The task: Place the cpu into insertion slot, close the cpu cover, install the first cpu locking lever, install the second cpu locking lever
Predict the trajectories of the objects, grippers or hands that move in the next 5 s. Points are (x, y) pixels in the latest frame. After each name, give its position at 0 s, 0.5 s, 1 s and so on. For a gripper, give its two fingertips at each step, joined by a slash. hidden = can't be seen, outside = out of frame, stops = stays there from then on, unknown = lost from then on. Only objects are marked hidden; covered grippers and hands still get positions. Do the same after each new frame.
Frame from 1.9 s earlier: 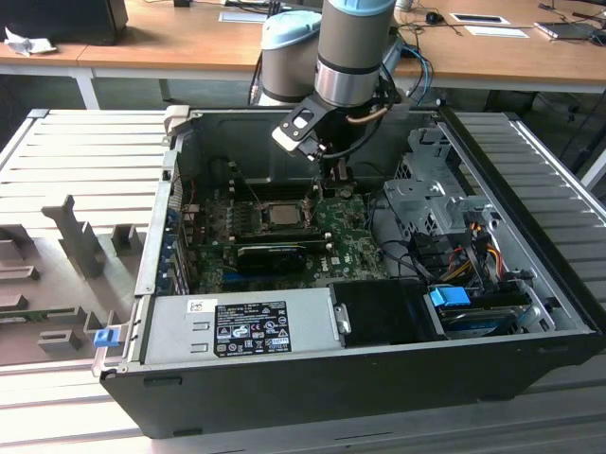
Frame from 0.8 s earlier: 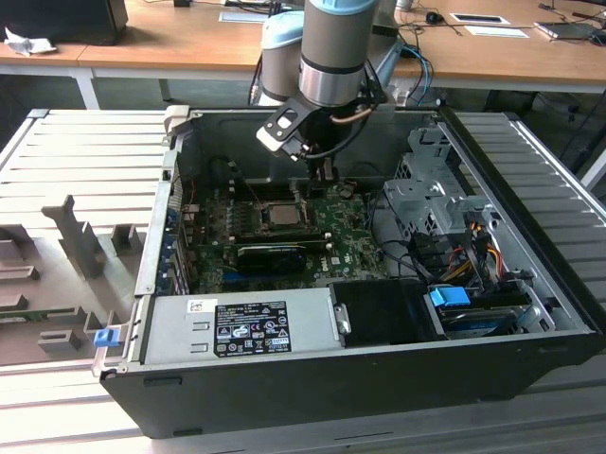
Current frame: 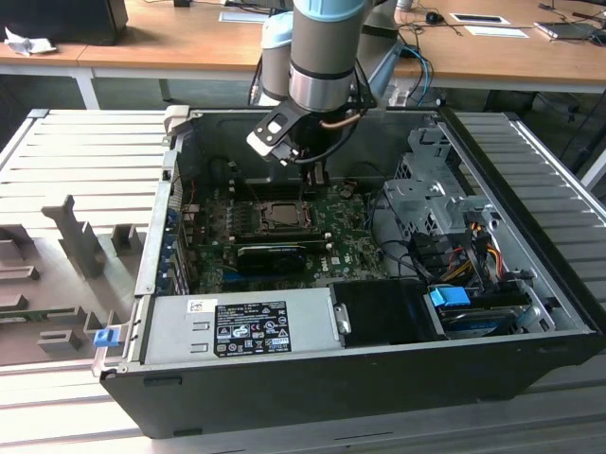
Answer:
gripper: (311, 206)/(311, 206) (294, 208)/(294, 207) (284, 208)/(284, 208) (283, 208)/(283, 208) (283, 207)/(283, 207) (283, 206)/(283, 206) (283, 201)/(283, 201) (283, 198)/(283, 198) (283, 195)/(283, 195) (283, 191)/(283, 191) (283, 190)/(283, 189)

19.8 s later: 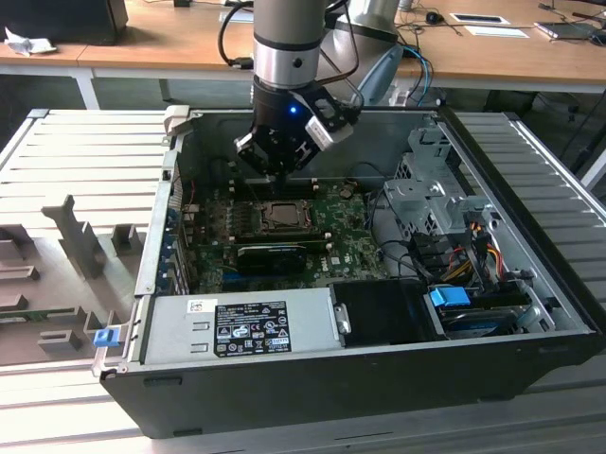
gripper: (280, 200)/(280, 200) (281, 200)/(281, 200) (282, 201)/(282, 201) (283, 202)/(282, 202) (281, 202)/(281, 202) (276, 203)/(275, 203) (271, 197)/(271, 197) (269, 198)/(268, 198) (255, 199)/(254, 199) (247, 199)/(247, 199) (237, 198)/(236, 198)

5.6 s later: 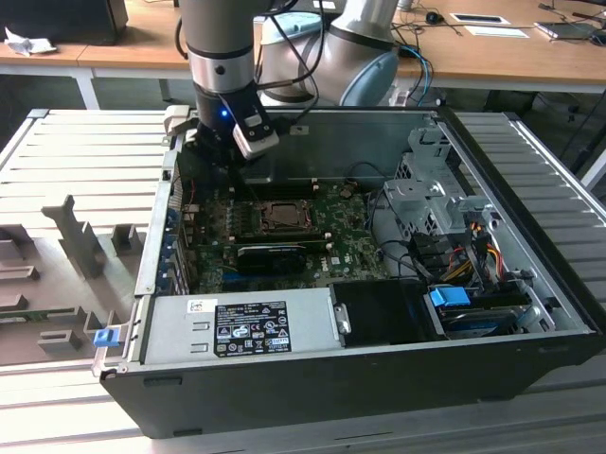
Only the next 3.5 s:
metal CPU locking lever: (250, 189) (250, 189) (250, 189) (250, 189) (252, 188) (257, 188) (265, 189) (276, 192)
gripper: (235, 192)/(234, 192) (235, 191)/(234, 191) (235, 190)/(234, 190) (236, 190)/(236, 190) (238, 190)/(238, 190) (247, 190)/(247, 190) (258, 190)/(258, 190) (275, 189)/(275, 189)

